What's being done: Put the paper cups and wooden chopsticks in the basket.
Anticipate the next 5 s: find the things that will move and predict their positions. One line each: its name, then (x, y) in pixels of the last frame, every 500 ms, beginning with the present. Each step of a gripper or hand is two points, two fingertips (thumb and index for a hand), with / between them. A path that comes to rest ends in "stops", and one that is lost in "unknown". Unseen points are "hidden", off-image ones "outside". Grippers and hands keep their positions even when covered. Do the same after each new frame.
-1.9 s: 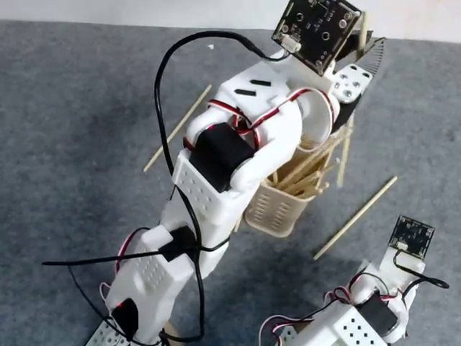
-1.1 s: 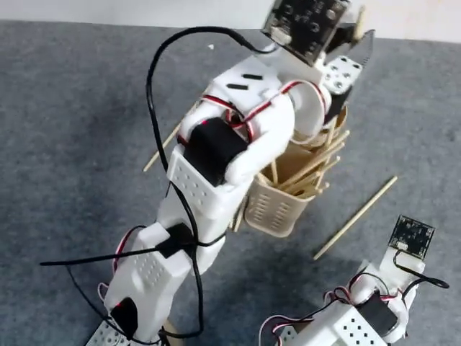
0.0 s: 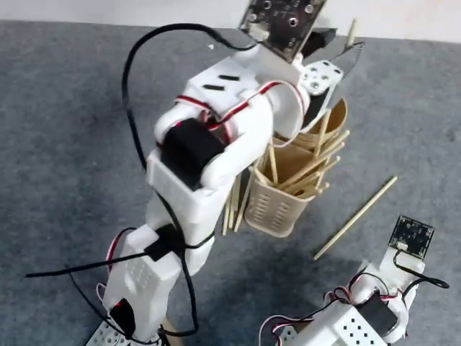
wooden chopstick: (335, 91) (290, 104) (300, 107) (312, 122) (303, 123) (293, 129) (279, 171) (278, 175) stops
left gripper: (336, 30)/(364, 43) (296, 47)/(321, 58) (286, 41)/(333, 72) (285, 45)/(344, 81) (279, 53)/(334, 88) (267, 55)/(318, 87) (217, 61)/(271, 79) (133, 43)/(195, 57) (32, 40)/(104, 40) (0, 227)/(48, 222) (0, 270)/(54, 263)
right gripper: (367, 265)/(380, 272) (367, 265)/(380, 272) (367, 265)/(380, 272) (367, 265)/(380, 272) (367, 265)/(380, 272) (367, 265)/(380, 272) (367, 265)/(380, 272) (367, 265)/(380, 272) (367, 265)/(380, 272) (367, 265)/(380, 272) (349, 255)/(362, 260)

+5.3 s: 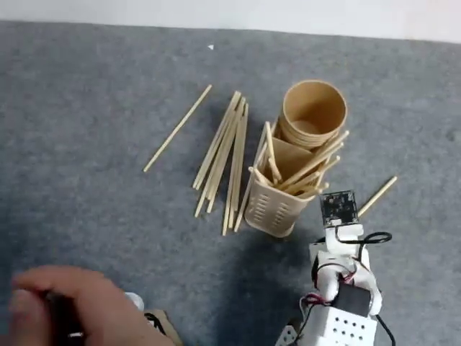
wooden chopstick: (217, 163) (217, 163) (217, 163) (217, 163) (217, 163) (217, 163) (217, 163) (217, 163) (217, 163) (211, 159) (205, 148)
left gripper: outside outside outside (0, 285)/(61, 283) (6, 240)/(79, 234) (68, 152)/(134, 156) (106, 141)/(146, 160) (140, 147)/(166, 167) (183, 151)/(203, 166) (200, 150)/(215, 160) (202, 143)/(209, 150)
hand on the left: (22, 296)/(16, 278) (104, 335)/(50, 270) (124, 283)/(65, 259) outside outside outside outside outside outside outside outside

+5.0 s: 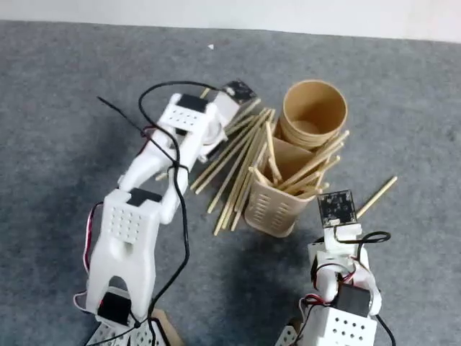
wooden chopstick: (277, 177) (277, 177) (277, 177) (277, 177) hidden (276, 175) (276, 168) (278, 166) (279, 165) (274, 165) (264, 166)
wooden chopstick: (208, 140) (198, 88) (237, 64) (323, 78) (344, 102) (333, 137) (333, 137) (329, 142) (324, 149) (315, 152) (303, 151)
wooden chopstick: (205, 148) (181, 112) (166, 90) hidden (193, 292) (195, 282) stops
beige plastic basket: (287, 177) (287, 177) (287, 177) (287, 177) (287, 177) (287, 177) (287, 177) (286, 178) (285, 179) (281, 179) (276, 177)
left gripper: (202, 143)/(209, 150) (192, 92)/(200, 99) (230, 68)/(240, 75) (307, 89)/(318, 96) (321, 108)/(334, 118) (293, 111)/(314, 125) (175, 93)/(196, 102) (179, 105)/(198, 114) (213, 123)/(230, 134) (228, 134)/(242, 147) (213, 134)/(226, 146)
right gripper: (321, 241)/(333, 241) (321, 241)/(333, 241) (321, 241)/(333, 241) (321, 241)/(333, 241) (321, 241)/(333, 241) (321, 236)/(333, 236) (321, 210)/(332, 211) (322, 200)/(333, 200) (324, 193)/(335, 194) (327, 188)/(337, 189) (320, 192)/(331, 192)

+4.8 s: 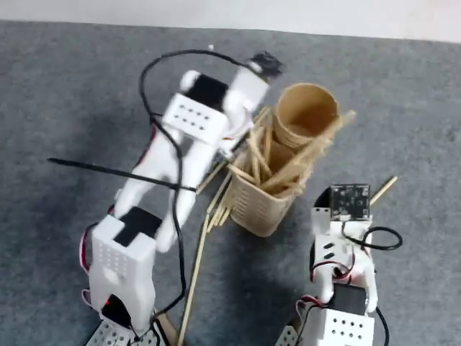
wooden chopstick: (305, 151) (299, 151) (294, 158) (289, 164) stops
wooden chopstick: (228, 149) (228, 149) (228, 149) (228, 149) (227, 151) (225, 155) (223, 159) (196, 99) (237, 86) (277, 118) (286, 157)
left gripper: (220, 136)/(233, 148) (202, 131)/(216, 143) (191, 131)/(207, 143) (181, 131)/(197, 144) (185, 138)/(200, 149) (200, 149)/(211, 158) (215, 160)/(223, 167) (186, 104)/(195, 110) (227, 91)/(240, 97) (261, 119)/(276, 127) (261, 151)/(277, 161)
right gripper: (329, 187)/(339, 189) (307, 198)/(318, 197) (328, 207)/(340, 210) (350, 216)/(363, 222) (355, 224)/(368, 230) (350, 230)/(362, 236) (344, 237)/(356, 241) (341, 237)/(352, 241) stops

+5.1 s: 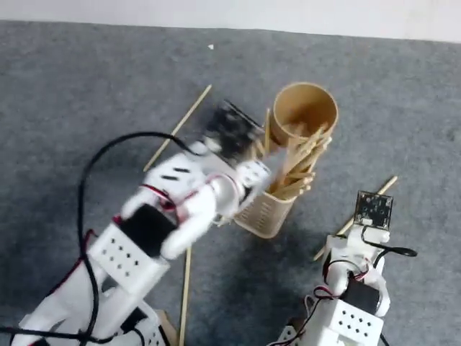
wooden chopstick: (287, 164) (287, 178) stops
wooden chopstick: (177, 128) (177, 128) (177, 128) (177, 128) (192, 108) (230, 86) (292, 112) (316, 154) stops
wooden chopstick: (355, 218) (355, 218) (355, 218) (355, 218) (355, 218) (355, 218) (355, 218) (355, 218) (357, 217) (359, 216) (360, 200)
left gripper: (261, 157)/(277, 168) (136, 117)/(163, 128) (140, 125)/(162, 139) (156, 132)/(172, 145) (176, 116)/(189, 126) (211, 108)/(221, 114) (256, 124)/(271, 132) (262, 127)/(284, 137) (211, 144)/(232, 153) (159, 161)/(180, 168) (129, 172)/(149, 178)
right gripper: (339, 236)/(350, 239) (337, 236)/(349, 240) (337, 236)/(349, 240) (337, 236)/(349, 240) (337, 236)/(349, 240) (337, 236)/(349, 240) (338, 234)/(350, 238) (340, 230)/(353, 234) (342, 220)/(358, 228) (343, 211)/(363, 222) (341, 194)/(361, 206)

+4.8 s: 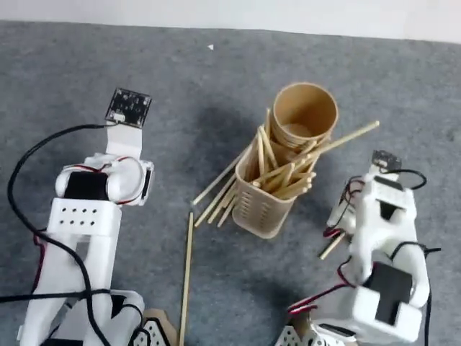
wooden chopstick: (272, 157) (272, 157) (272, 157) (272, 157) (265, 165) (262, 167) (262, 167) (263, 164) (263, 163) (265, 162) (276, 159)
wooden chopstick: (287, 167) (287, 168) (287, 168) (287, 169) (288, 177) (288, 177) (288, 177) (288, 174) (288, 174) (288, 174) hidden
wooden chopstick: (316, 154) (318, 155) (320, 157) (322, 159) (321, 168) (321, 168) (321, 168) (317, 167) (317, 168) (321, 165) (323, 159)
wooden chopstick: (359, 216) (361, 178) (362, 140) (364, 102) (346, 146) (340, 122) (342, 133) (353, 137) (353, 130) (324, 145) (315, 152)
stack of brown paper cups: (304, 118) (304, 118) (304, 118) (304, 118) (306, 120) (306, 120) (306, 120) (306, 120) (306, 120) (308, 121) (317, 123)
left gripper: (128, 172)/(149, 177) (129, 173)/(150, 179) (130, 174)/(151, 180) (131, 176)/(152, 182) (132, 177)/(153, 184) (132, 177)/(153, 184) (132, 177)/(153, 184) (134, 178)/(155, 185) (143, 181)/(163, 189) stops
right gripper: (344, 205)/(366, 218) (336, 176)/(354, 187) (328, 146)/(342, 156) (320, 117)/(330, 125) (304, 131)/(313, 134) (300, 120)/(309, 126) (300, 123)/(308, 129) (308, 136)/(317, 143) (310, 130)/(320, 137) (285, 156)/(298, 157) (284, 166)/(302, 165)

